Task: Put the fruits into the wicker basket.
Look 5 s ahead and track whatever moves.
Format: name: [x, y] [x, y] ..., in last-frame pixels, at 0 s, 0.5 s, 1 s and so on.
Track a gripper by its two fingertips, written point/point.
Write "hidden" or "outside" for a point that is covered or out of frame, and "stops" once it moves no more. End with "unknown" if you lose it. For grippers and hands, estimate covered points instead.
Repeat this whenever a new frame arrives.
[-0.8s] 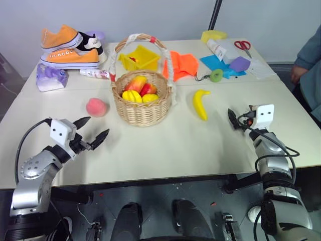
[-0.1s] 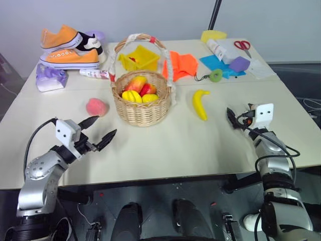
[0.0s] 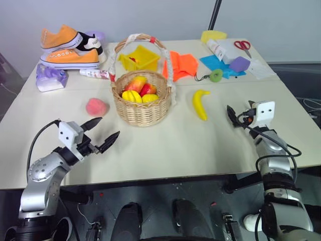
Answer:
yellow banana: [199, 104] [199, 104] [200, 106] [203, 110] [177, 104] [139, 81] [140, 88] [141, 89] [141, 89] [141, 89] [146, 89]
pink peach: [96, 107] [96, 107] [96, 107] [96, 107] [96, 107] [96, 107] [96, 107] [96, 107] [96, 107] [99, 106] [112, 93]
left gripper: [102, 117]/[120, 131] [118, 118]/[133, 137] [120, 117]/[135, 136] [116, 116]/[133, 133] [111, 113]/[129, 129] [99, 113]/[119, 126] [93, 112]/[114, 123] [90, 108]/[111, 116] [87, 105]/[109, 108] [89, 102]/[108, 106] [102, 91]/[124, 98]
right gripper: [227, 105]/[249, 100] [200, 106]/[219, 99] [197, 112]/[212, 105] [201, 120]/[213, 115] [179, 117]/[188, 110] [143, 94]/[152, 87] [148, 94]/[157, 79] [158, 106]/[167, 91] [168, 119]/[178, 104] [174, 126]/[184, 111] [178, 123]/[189, 108]

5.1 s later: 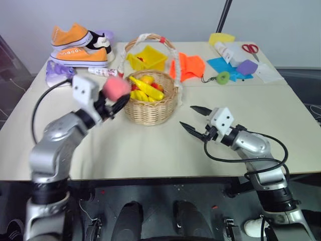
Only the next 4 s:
yellow banana: [147, 88] [145, 90] [145, 90] [144, 90] [143, 91] [173, 82] [246, 87] [273, 99] [276, 102]
pink peach: [116, 89] [138, 87] [140, 92] [139, 93] [141, 94] [169, 84] [240, 87] [266, 100] [267, 104]
wicker basket: [149, 91] [147, 91] [147, 91] [144, 91] [143, 92] [174, 82] [247, 87] [271, 100] [271, 101]
left gripper: [106, 87]/[130, 95] [131, 76]/[152, 85] [104, 98]/[124, 109] [89, 111]/[110, 122] [86, 117]/[107, 128] [106, 115]/[124, 128] [146, 101]/[157, 118] [166, 105]/[174, 125] [157, 108]/[167, 125]
right gripper: [180, 122]/[190, 106] [177, 117]/[188, 102] [183, 95]/[198, 84] [171, 78]/[185, 71] [169, 76]/[176, 73] [202, 69]/[207, 67] [283, 86]/[288, 84] [311, 108]/[317, 106] [289, 113]/[317, 113]

